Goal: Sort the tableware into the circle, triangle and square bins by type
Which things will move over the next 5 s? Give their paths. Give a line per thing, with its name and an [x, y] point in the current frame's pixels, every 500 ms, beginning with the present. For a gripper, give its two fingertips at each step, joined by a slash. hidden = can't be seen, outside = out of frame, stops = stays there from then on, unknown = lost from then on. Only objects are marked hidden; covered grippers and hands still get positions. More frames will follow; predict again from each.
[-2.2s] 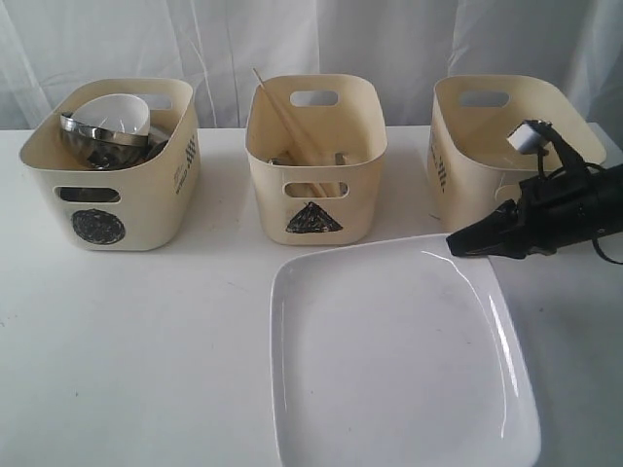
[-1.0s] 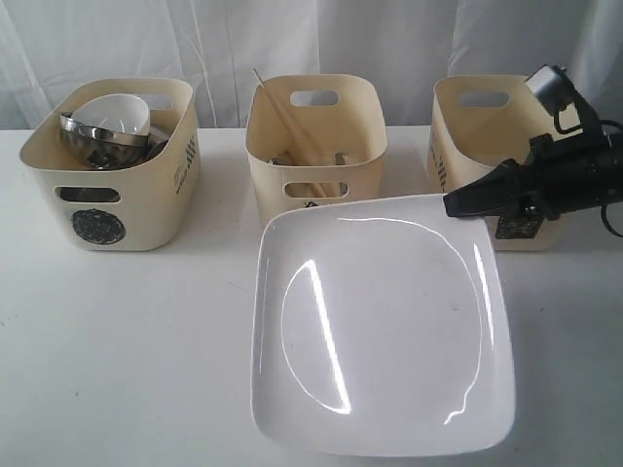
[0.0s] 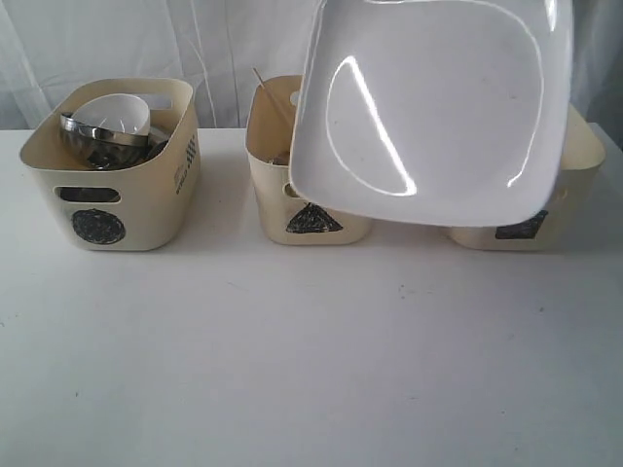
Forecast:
white square plate: [431, 97] [497, 31] [540, 17] [565, 38] [543, 58] [529, 84] [518, 111] [513, 119] stops
cream bin with square mark: [514, 162] [514, 162] [514, 162] [514, 162] [514, 162] [510, 161] [506, 159] [502, 159] [496, 159] stops
robot's right gripper: outside outside outside outside outside [621, 1]/outside [585, 46]/[590, 45] [577, 61]/[582, 61] [559, 57]/[584, 55] outside outside

